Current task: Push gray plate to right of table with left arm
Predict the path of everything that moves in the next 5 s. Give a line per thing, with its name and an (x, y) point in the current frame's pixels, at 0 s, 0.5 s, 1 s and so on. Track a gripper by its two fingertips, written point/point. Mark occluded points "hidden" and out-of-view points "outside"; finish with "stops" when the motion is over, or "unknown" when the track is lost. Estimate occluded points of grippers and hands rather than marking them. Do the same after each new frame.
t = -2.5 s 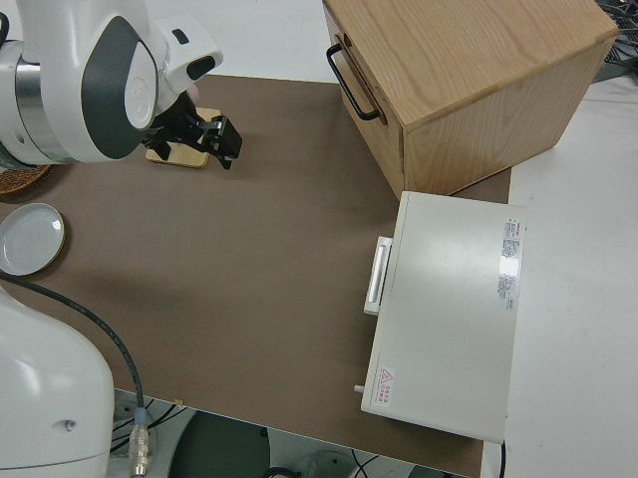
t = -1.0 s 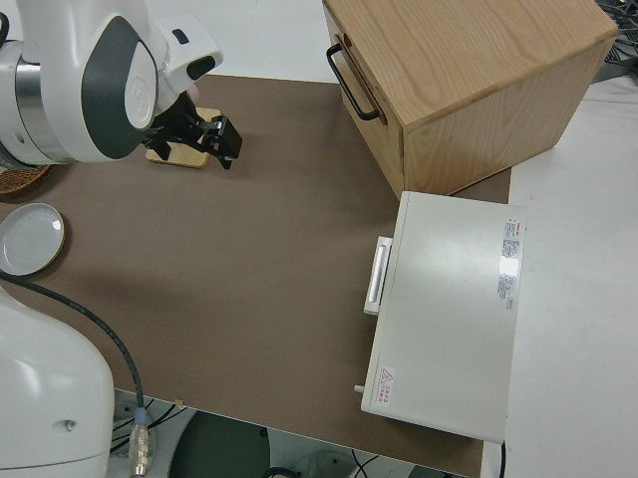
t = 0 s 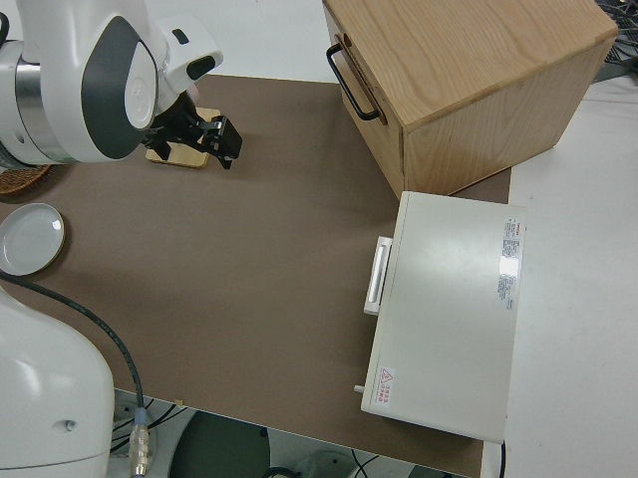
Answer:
left gripper: outside outside outside outside outside (9, 223)/(0, 231) (7, 239)/(0, 244) (8, 243)/(0, 247) (6, 243)/(0, 246) (4, 242)/(0, 244) (1, 241)/(0, 243)

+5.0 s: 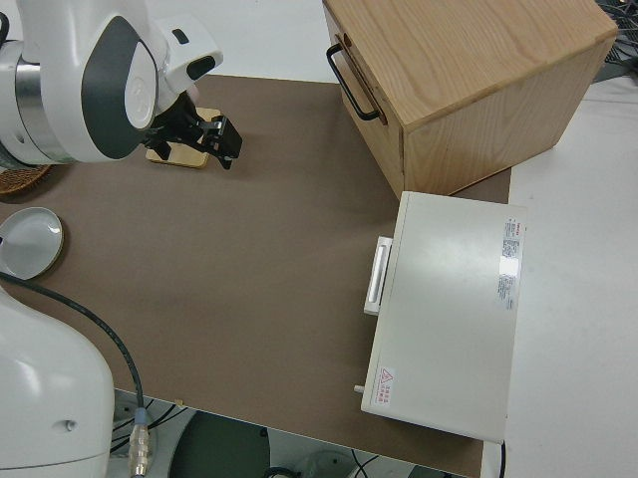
gray plate: (28, 244) (48, 244) (68, 245) (86, 247) (103, 250) (120, 256) (138, 263) (153, 268) (168, 272) (182, 276) (192, 279)
left gripper: (1, 241)/(0, 243) (20, 243)/(18, 245) (39, 244)/(36, 246) (56, 248)/(52, 249) (72, 252)/(68, 253) (89, 259)/(85, 260) (107, 267)/(103, 268) (121, 272)/(118, 273) (135, 277)/(131, 277) (148, 281)/(145, 281) (157, 284)/(154, 284)

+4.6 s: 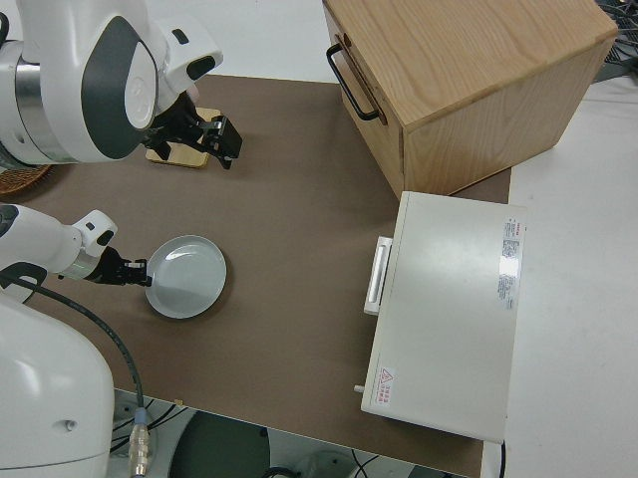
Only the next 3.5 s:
gray plate: (185, 277) (193, 279) stops
left gripper: (151, 282)/(148, 282) (159, 284)/(156, 284) (166, 285)/(162, 287) (170, 283)/(158, 286) (154, 267)/(140, 266) outside outside outside

